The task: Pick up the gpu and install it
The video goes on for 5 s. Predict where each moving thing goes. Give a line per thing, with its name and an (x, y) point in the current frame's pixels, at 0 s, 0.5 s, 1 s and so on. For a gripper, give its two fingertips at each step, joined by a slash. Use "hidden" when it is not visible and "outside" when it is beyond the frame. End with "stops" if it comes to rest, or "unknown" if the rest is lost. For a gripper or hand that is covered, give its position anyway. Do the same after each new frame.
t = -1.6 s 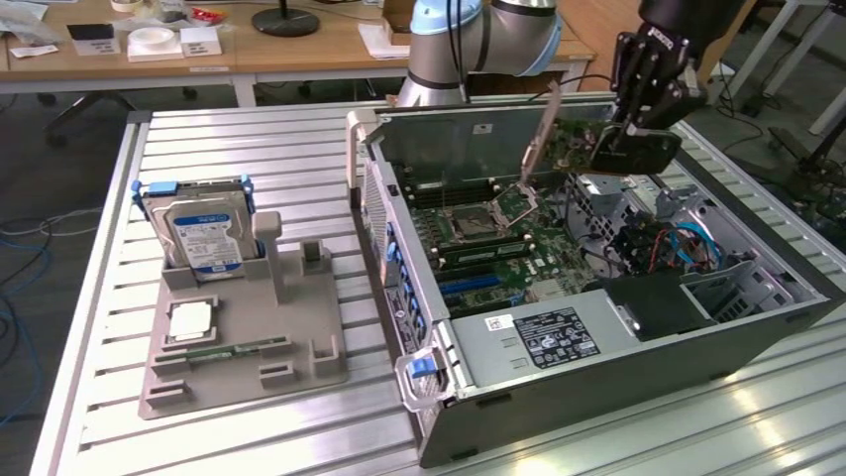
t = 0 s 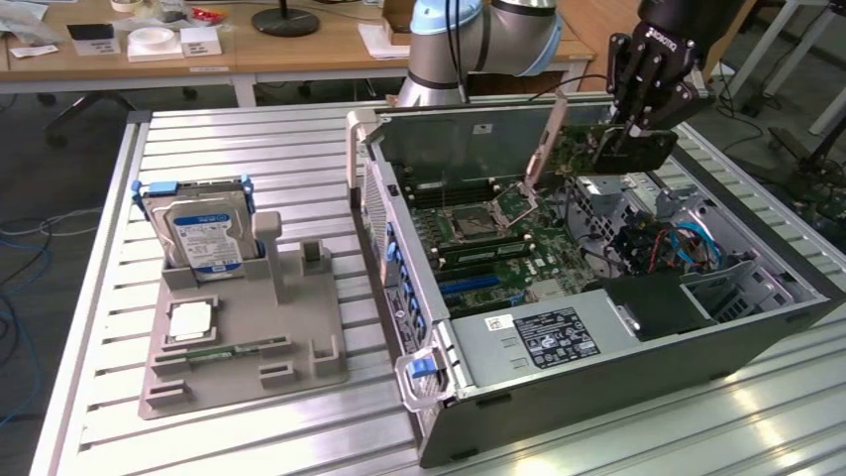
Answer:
graphics card: (601, 147) (602, 147) (602, 148) (603, 148) (603, 149) (599, 155) (594, 160) (592, 162) (589, 164) stops
gripper: (613, 141)/(621, 150) (613, 141)/(621, 150) (613, 141)/(621, 150) (613, 141)/(621, 151) (613, 142)/(622, 151) (610, 147)/(618, 156) (605, 152)/(613, 162) (604, 153)/(613, 162) (603, 153)/(611, 162) (597, 156)/(605, 165) (594, 161)/(602, 170)

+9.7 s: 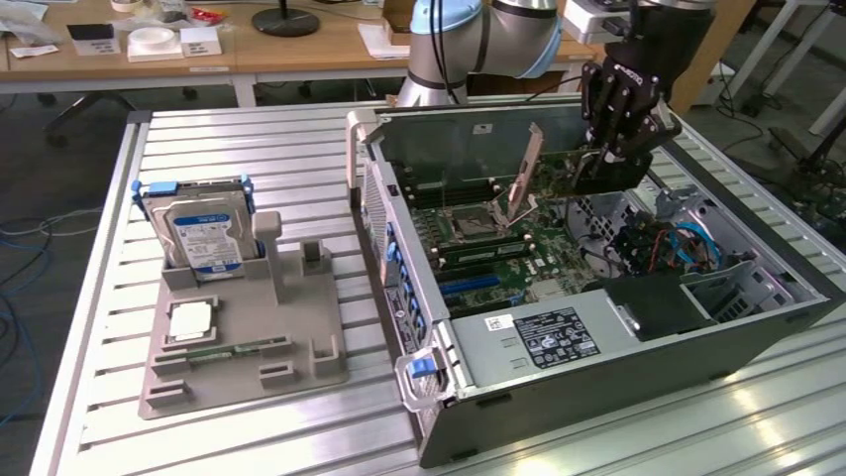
graphics card: (579, 173) (574, 179) (570, 183) (566, 185) (560, 186) (555, 188) (550, 190) (545, 190) (539, 192) (536, 194) (533, 195)
gripper: (591, 165)/(598, 174) (587, 170)/(595, 180) (584, 174)/(592, 184) (579, 176)/(587, 186) (574, 178)/(581, 187) (568, 180)/(575, 189) (565, 181)/(572, 190) (559, 181)/(566, 191) (553, 184)/(560, 194) stops

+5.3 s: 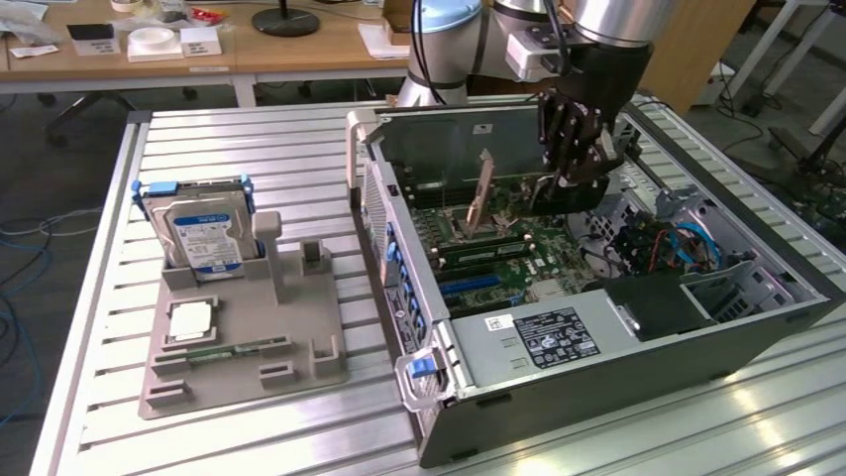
graphics card: (533, 196) (530, 197) (527, 200) (524, 205) (522, 208) (520, 210) (518, 213) (516, 215) (514, 217) (512, 220) (510, 223)
gripper: (548, 188)/(555, 197) (545, 189)/(551, 198) (541, 193)/(547, 203) (538, 198)/(545, 208) (536, 201)/(542, 211) (535, 201)/(541, 211) (530, 203)/(536, 213) (528, 207)/(534, 217) (528, 208)/(534, 218) (526, 211)/(532, 221) (525, 214)/(531, 224)

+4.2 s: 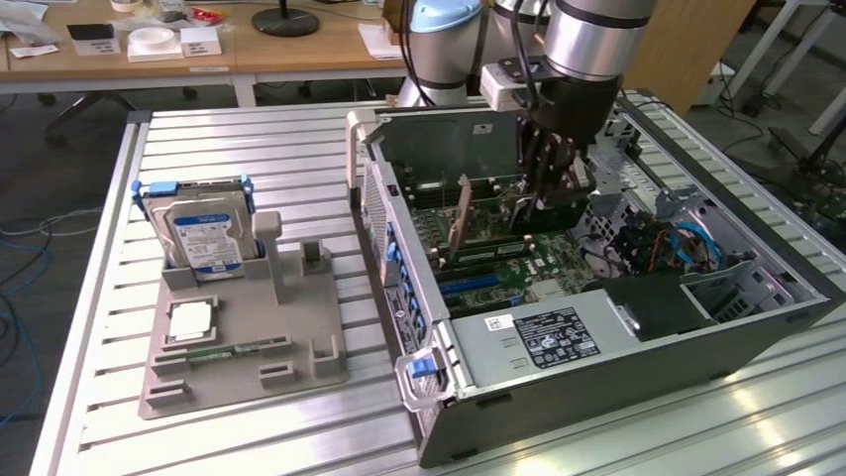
graphics card: (513, 218) (511, 221) (509, 224) (508, 228) (506, 231) (503, 233) (501, 236) (499, 238) (497, 240) stops
gripper: (527, 209)/(533, 218) (525, 213)/(531, 223) (525, 215)/(530, 225) (523, 218)/(529, 229) (521, 221)/(526, 231) (517, 224)/(523, 234) (514, 227)/(520, 237) (512, 228)/(518, 238) (508, 232)/(514, 242) stops

